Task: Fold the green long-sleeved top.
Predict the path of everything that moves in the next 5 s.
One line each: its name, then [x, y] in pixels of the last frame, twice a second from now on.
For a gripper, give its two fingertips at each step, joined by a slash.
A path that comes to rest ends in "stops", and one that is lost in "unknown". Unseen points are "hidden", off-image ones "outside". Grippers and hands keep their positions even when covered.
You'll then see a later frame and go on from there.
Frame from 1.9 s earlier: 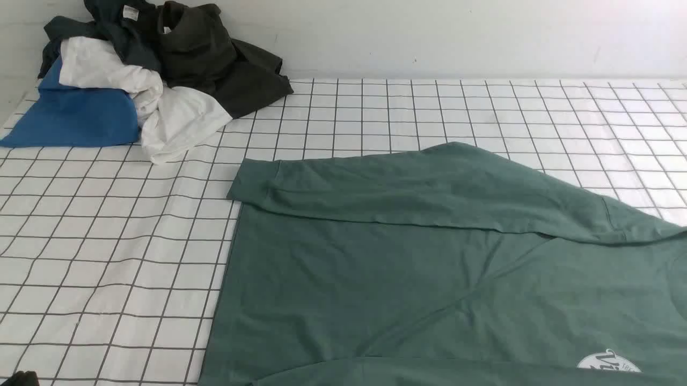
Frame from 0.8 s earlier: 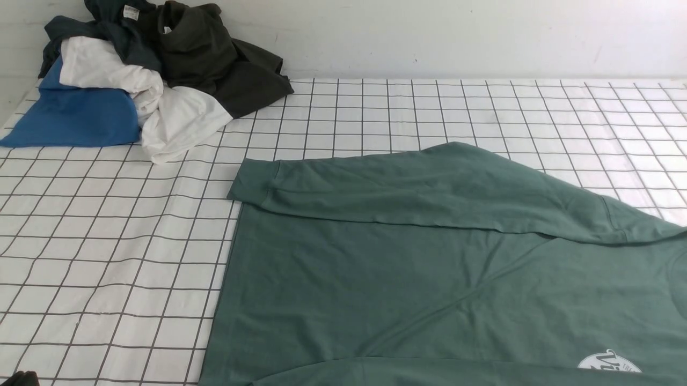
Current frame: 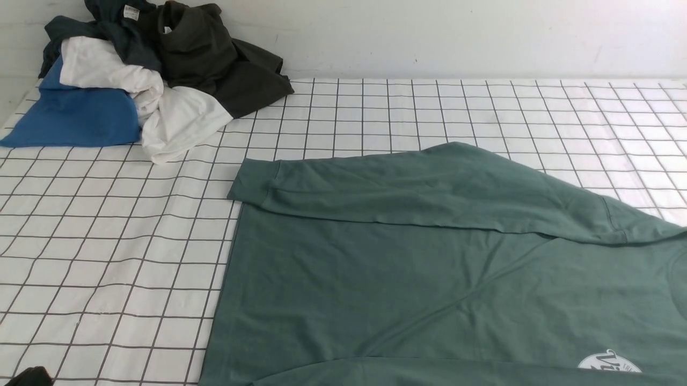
robot's left gripper: [43, 381]/[43, 381] [73, 359]/[73, 359] [89, 329]/[89, 329] [50, 363]/[50, 363] outside [214, 380]/outside outside outside outside outside [229, 381]/[230, 381]

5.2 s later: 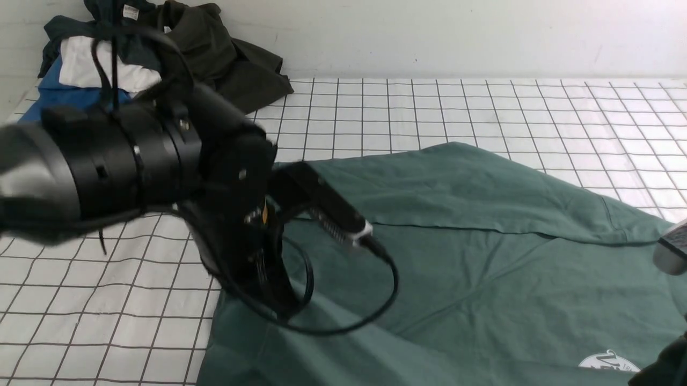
green long-sleeved top: [449, 281] [447, 279] [447, 279] [447, 279] [445, 279] [438, 282] [437, 286] [435, 289] [435, 292] [433, 292] [419, 296]
robot's left gripper: [248, 287]/[249, 287] [224, 247]/[228, 251] [215, 182]/[248, 197] [218, 185]/[249, 189] [234, 172]/[235, 173] [173, 185]/[174, 185] [146, 292]/[168, 298] outside outside outside outside
robot's right gripper: outside outside [629, 348]/[629, 348] [623, 340]/[623, 340] [625, 343]/[625, 343] [634, 337]/[634, 337] [637, 372]/[637, 372] outside [626, 375]/[626, 375] [633, 367]/[633, 367] outside

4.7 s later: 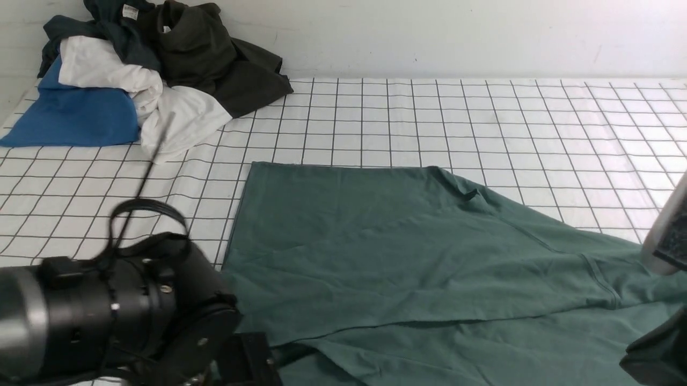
green long-sleeved top: [433, 293] [410, 298] [410, 298] [403, 294] [395, 265] [403, 244] [404, 243] [404, 243] [404, 243] [404, 243] [432, 225]
robot's left gripper: outside outside outside outside [127, 198]/[128, 200] [201, 138]/[202, 139] [197, 133]/[209, 141] [238, 125]/[265, 134] [272, 240]/[272, 240] [283, 242]/[283, 242] [249, 180]/[249, 180]
robot's right gripper: [635, 369]/[639, 362] outside outside outside [586, 255]/[587, 253] [558, 204]/[559, 203] [550, 190]/[558, 183] [616, 152]/[649, 144] outside [672, 315]/outside outside

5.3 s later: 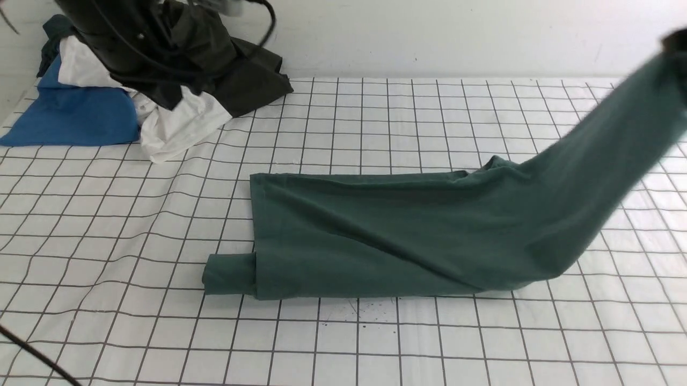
green long-sleeved top: [451, 212] [380, 226] [368, 236] stops
robot's left gripper: [171, 101]/[171, 101] [116, 44]/[116, 44] [56, 35]/[56, 35] [37, 283]/[37, 283] outside outside outside outside outside outside [3, 349]/[3, 349]
robot's right gripper: [658, 62]/[665, 61] [270, 184]/[279, 179] [246, 61]/[286, 43] [467, 145]/[467, 145] [635, 195]/[635, 195] outside outside outside outside stops

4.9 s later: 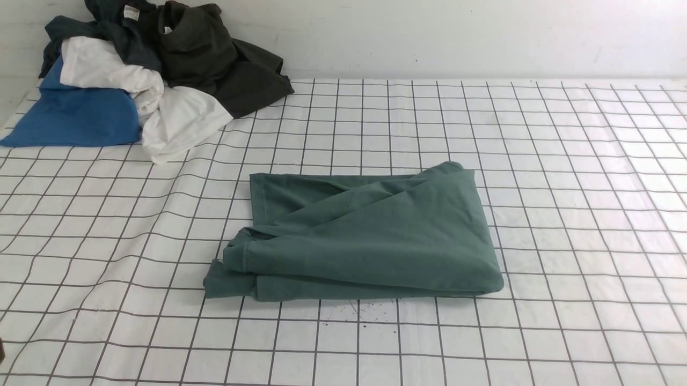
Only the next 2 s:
robot's left gripper: outside outside [13, 385]/[13, 385] stops

